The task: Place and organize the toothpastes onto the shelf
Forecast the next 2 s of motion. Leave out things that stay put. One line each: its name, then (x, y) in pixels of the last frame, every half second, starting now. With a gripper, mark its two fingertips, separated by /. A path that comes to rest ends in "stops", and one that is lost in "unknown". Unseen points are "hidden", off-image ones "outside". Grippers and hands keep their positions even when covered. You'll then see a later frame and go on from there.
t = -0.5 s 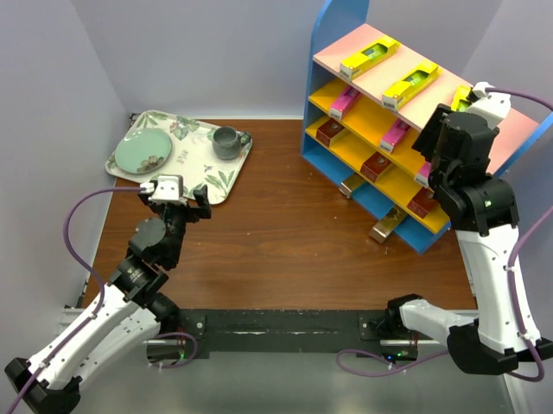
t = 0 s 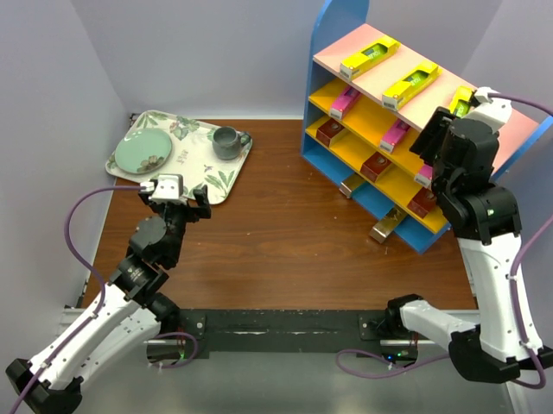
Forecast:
robot's left gripper: (172, 183)/(205, 185) (153, 186)/(190, 185) (117, 195)/(155, 192) (99, 214)/(136, 209) (103, 218)/(139, 212)
robot's right gripper: (427, 131)/(454, 143) (432, 160)/(472, 169) (432, 213)/(476, 215) (431, 226)/(474, 231) (430, 227)/(473, 231)

